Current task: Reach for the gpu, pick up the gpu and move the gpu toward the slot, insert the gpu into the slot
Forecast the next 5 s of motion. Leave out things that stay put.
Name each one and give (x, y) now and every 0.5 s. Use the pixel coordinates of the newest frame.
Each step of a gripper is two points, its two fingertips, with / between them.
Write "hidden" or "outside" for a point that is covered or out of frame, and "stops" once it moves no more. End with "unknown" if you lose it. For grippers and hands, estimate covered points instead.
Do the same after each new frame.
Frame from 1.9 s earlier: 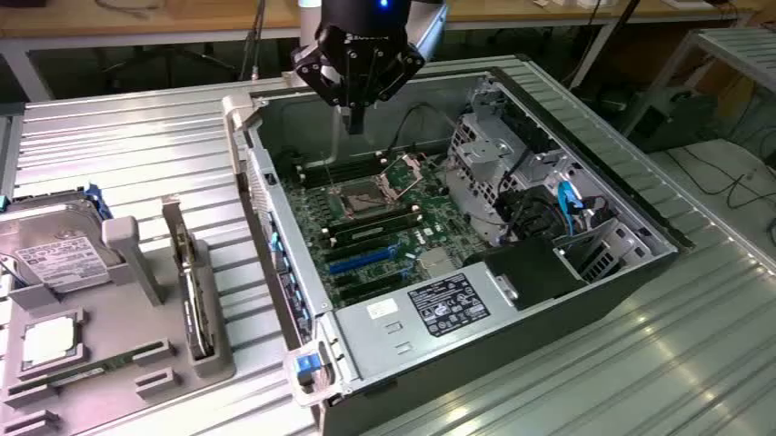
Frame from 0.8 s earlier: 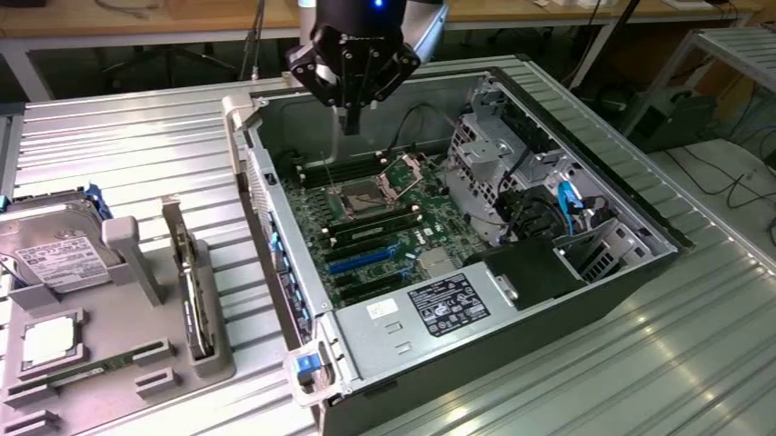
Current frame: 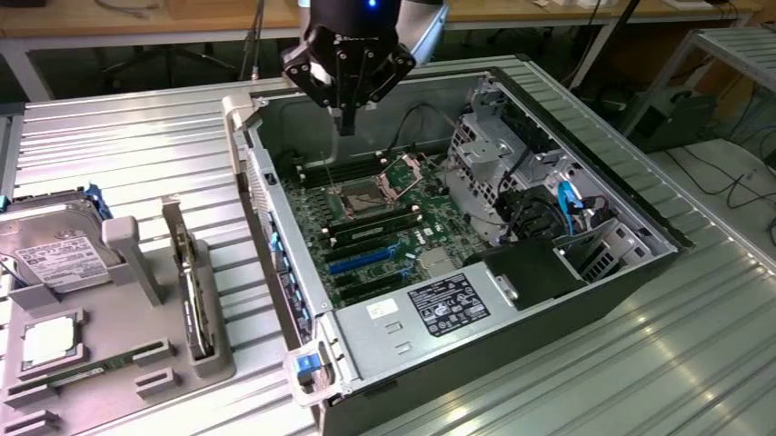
gripper: (345, 131)/(345, 131) (342, 132)/(341, 132) (339, 132)/(338, 133) (336, 133)/(335, 133) (333, 134)/(332, 134) (329, 135)/(328, 135) (326, 135)/(325, 135) (322, 136)/(321, 136) (318, 137)/(318, 137) (315, 138)/(314, 138) (311, 139)/(310, 139)

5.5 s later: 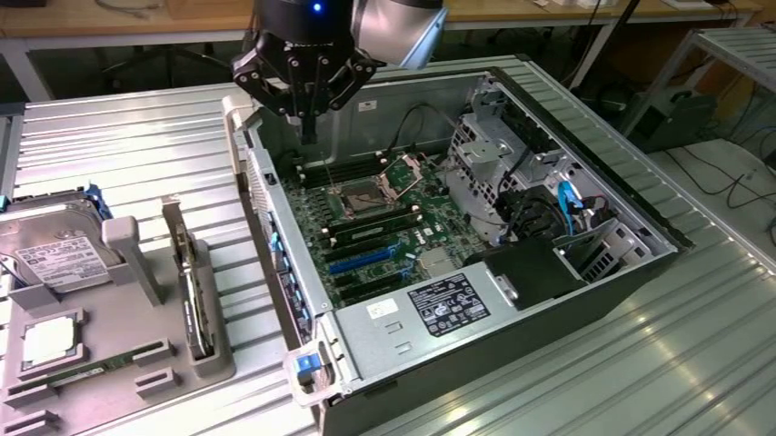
gripper: (307, 140)/(307, 140) (304, 141)/(303, 141) (300, 142)/(300, 142) (297, 143)/(297, 143) (294, 144)/(294, 144) (291, 144)/(290, 144) (287, 145)/(287, 146) (283, 146)/(283, 147) (280, 148)/(279, 148) (276, 149)/(276, 149) (272, 150)/(272, 150)

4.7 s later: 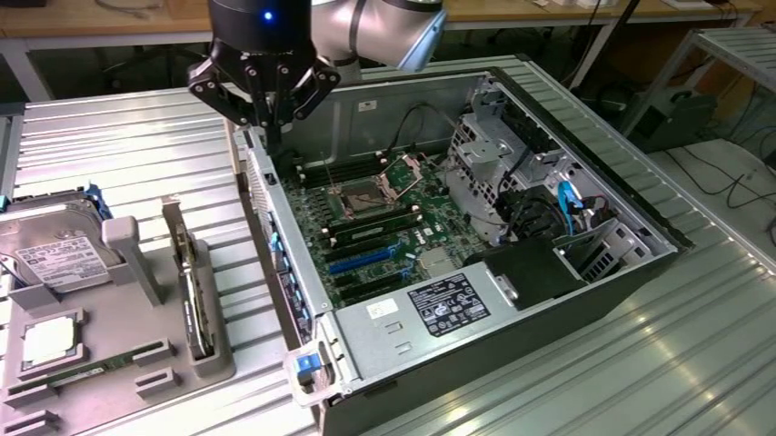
gripper: (275, 149)/(274, 149) (271, 151)/(270, 151) (267, 152)/(266, 152) (263, 153)/(262, 153) (259, 154)/(258, 154) (255, 156)/(254, 156) (249, 158)/(248, 158) (243, 160)/(243, 160) (238, 162)/(237, 162) (232, 164)/(232, 164) (225, 166)/(225, 166)

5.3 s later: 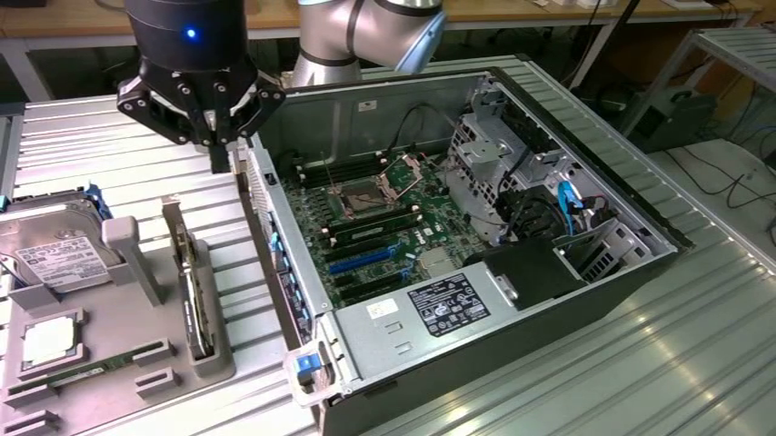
gripper: (223, 167)/(222, 167) (217, 169)/(217, 169) (213, 171)/(212, 171) (208, 173)/(207, 173) (203, 175)/(202, 175) (198, 176)/(198, 176) (194, 178)/(193, 178) (189, 180)/(189, 180) (185, 181)/(184, 181) (181, 183)/(180, 183) (176, 185)/(175, 185)

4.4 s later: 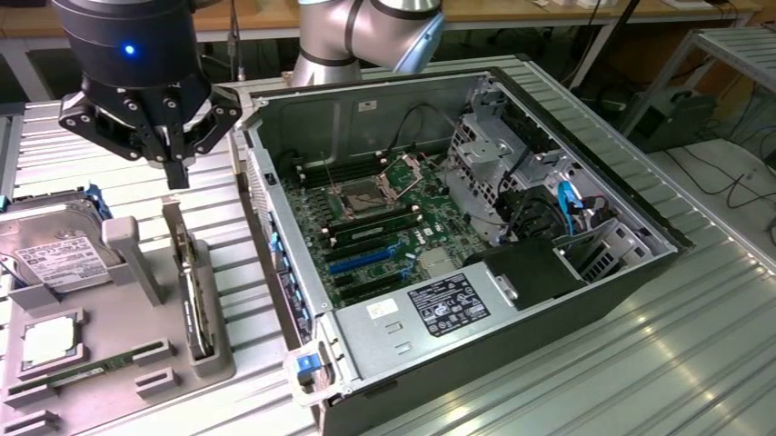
gripper: (182, 182)/(181, 183) (177, 185)/(176, 185) (173, 186)/(172, 186) (166, 189)/(165, 189) (160, 192)/(159, 192) (159, 192)/(158, 192) (159, 192)/(158, 192) (160, 192)/(158, 192) (174, 190)/(143, 193) (184, 187)/(131, 193) (194, 184)/(119, 193)

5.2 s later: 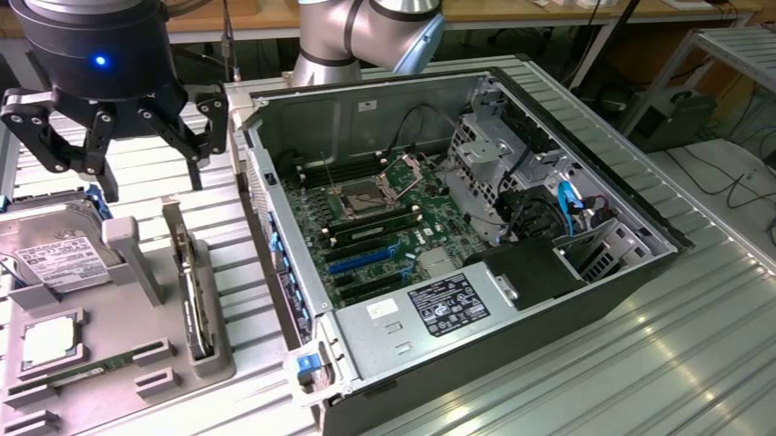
gripper: (193, 185)/(119, 195) (193, 186)/(119, 199) (194, 187)/(120, 201) (197, 190)/(123, 205) (197, 194)/(124, 209) (199, 201)/(126, 217) (201, 206)/(127, 223) (203, 210)/(130, 227) (205, 214)/(133, 231) (207, 218)/(136, 236) (210, 222)/(139, 241)

